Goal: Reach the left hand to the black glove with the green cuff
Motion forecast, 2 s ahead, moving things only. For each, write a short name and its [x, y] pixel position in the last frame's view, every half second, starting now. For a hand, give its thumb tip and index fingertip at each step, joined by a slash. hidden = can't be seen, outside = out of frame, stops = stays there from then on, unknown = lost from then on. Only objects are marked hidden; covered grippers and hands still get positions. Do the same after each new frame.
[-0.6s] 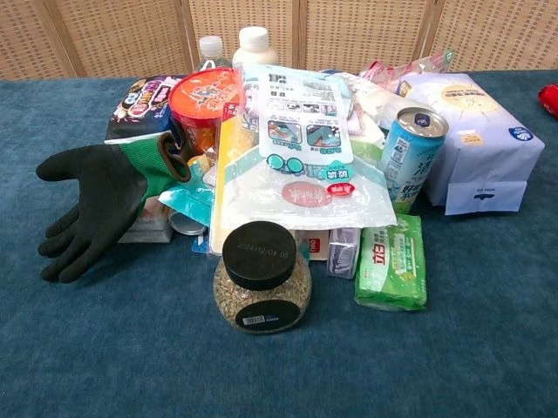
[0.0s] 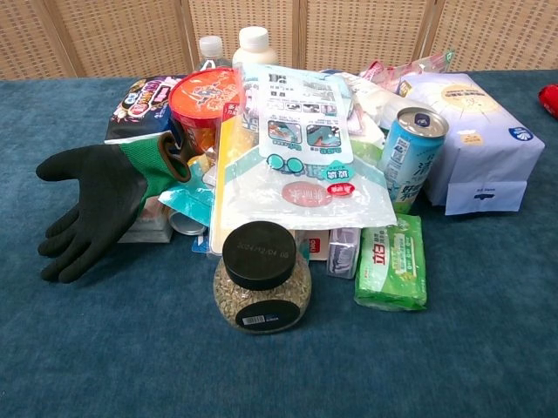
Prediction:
black glove with green cuff: [108, 197] [108, 197] [110, 197] [76, 182] [6, 24]
left robot hand: outside [53, 233]/[114, 118] [101, 247]/[152, 140] [120, 189]/[128, 134] outside

